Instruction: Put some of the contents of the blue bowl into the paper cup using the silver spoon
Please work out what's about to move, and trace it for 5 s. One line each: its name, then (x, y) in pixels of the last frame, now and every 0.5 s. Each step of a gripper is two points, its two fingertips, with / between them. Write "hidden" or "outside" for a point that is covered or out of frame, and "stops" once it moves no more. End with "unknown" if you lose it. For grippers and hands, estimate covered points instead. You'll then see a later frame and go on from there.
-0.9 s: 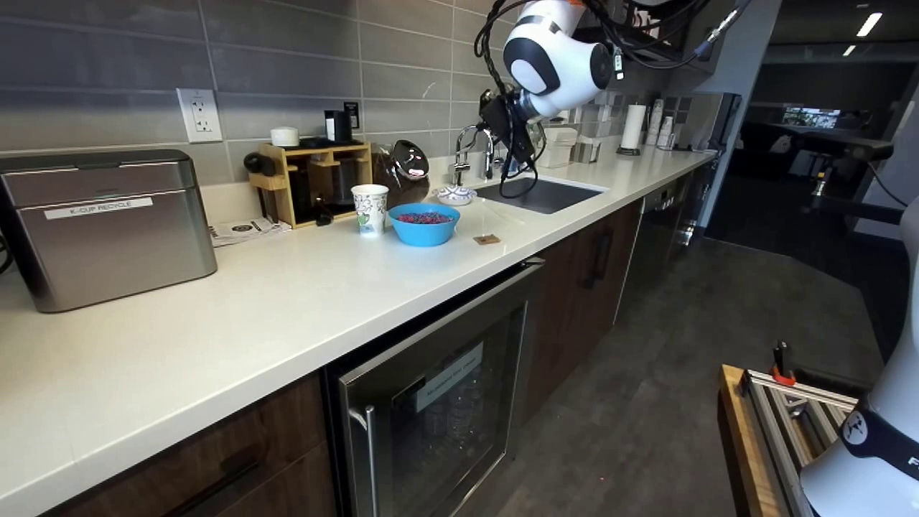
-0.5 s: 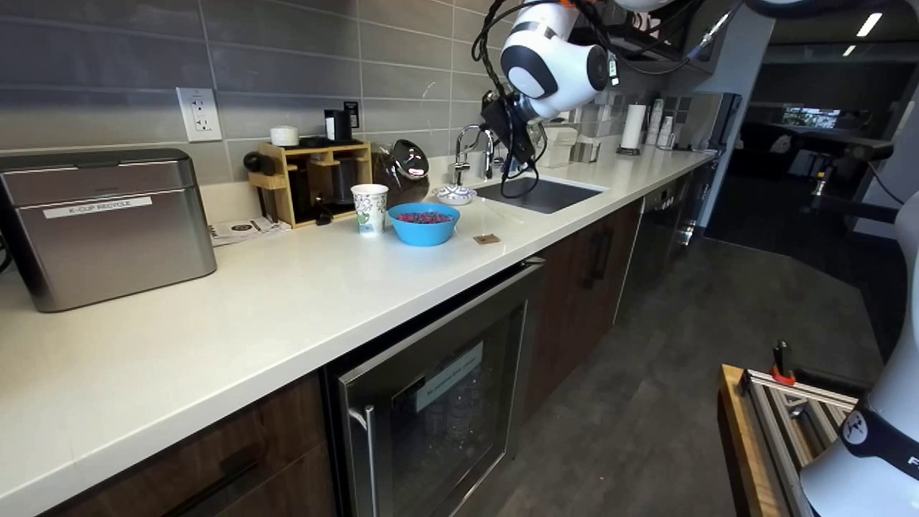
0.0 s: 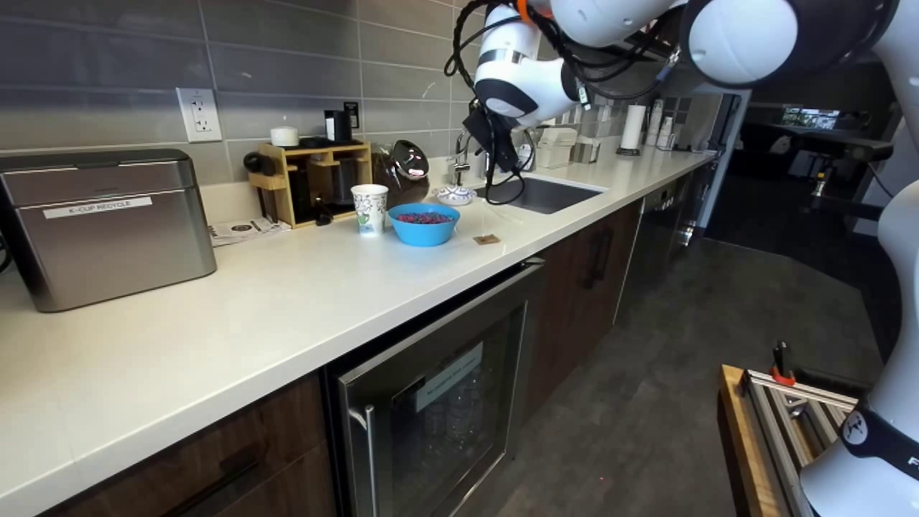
gripper: (474, 132)/(474, 132) (459, 158)/(458, 158) (464, 177)/(463, 177) (464, 181)/(464, 181) (457, 182)/(457, 182) (457, 193)/(457, 193) (456, 198)/(456, 198) (456, 201)/(455, 200) (466, 212)/(448, 199) (475, 202)/(447, 181) (491, 164)/(461, 142)

